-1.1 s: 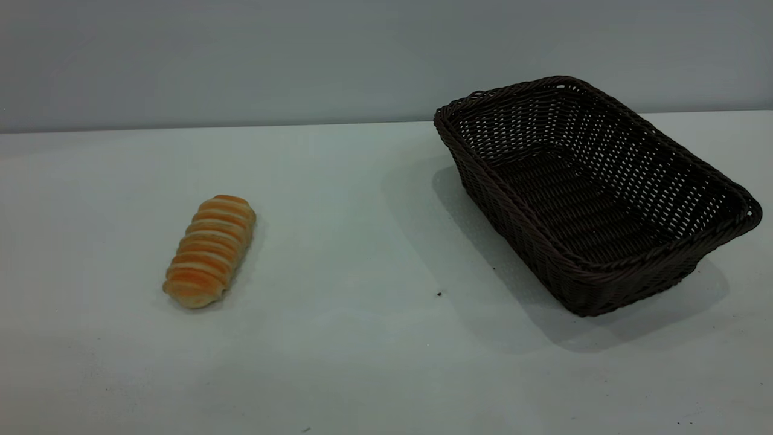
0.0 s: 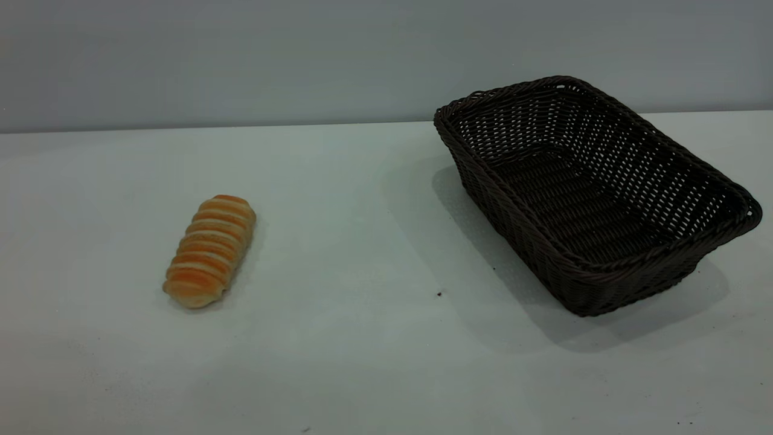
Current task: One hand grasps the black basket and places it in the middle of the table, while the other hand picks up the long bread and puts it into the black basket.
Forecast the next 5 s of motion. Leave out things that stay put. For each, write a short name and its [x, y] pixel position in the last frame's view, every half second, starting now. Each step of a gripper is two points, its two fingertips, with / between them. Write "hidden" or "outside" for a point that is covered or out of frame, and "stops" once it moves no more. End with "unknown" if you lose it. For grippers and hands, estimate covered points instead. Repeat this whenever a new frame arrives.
black wicker basket: [592, 197] [592, 197] [592, 197] [592, 197] [588, 197] [579, 198] [536, 205] [480, 214] [434, 221] stops
robot's left gripper: outside outside outside outside outside outside outside outside outside [44, 208]/[103, 201] [181, 251]/[226, 252]
robot's right gripper: outside outside outside [688, 182]/[758, 231] [619, 243]/[668, 293] [632, 278]/[648, 297] [607, 227]/[614, 233] [563, 223]/[570, 225] [546, 227]/[573, 233] [647, 5]/[686, 24] outside

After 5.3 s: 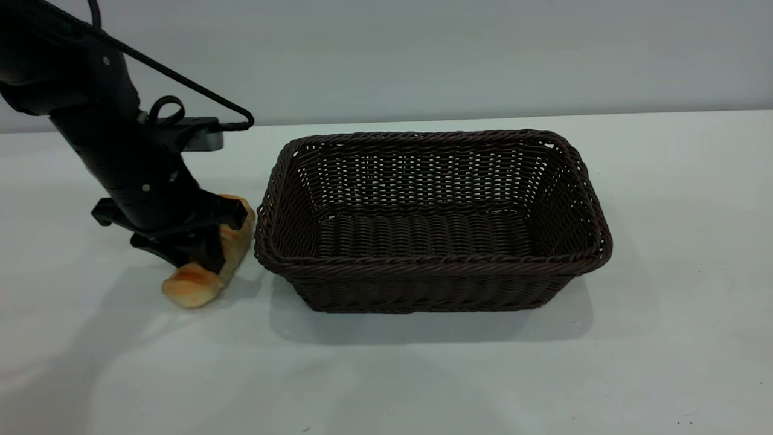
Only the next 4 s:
long ridged bread: [210, 250] [201, 154] [368, 119] [404, 212] [411, 231] stops
robot's left gripper: [195, 267]/[216, 268] [160, 128]/[167, 129] [372, 143]/[380, 145] [373, 188]/[417, 202] outside outside outside outside outside

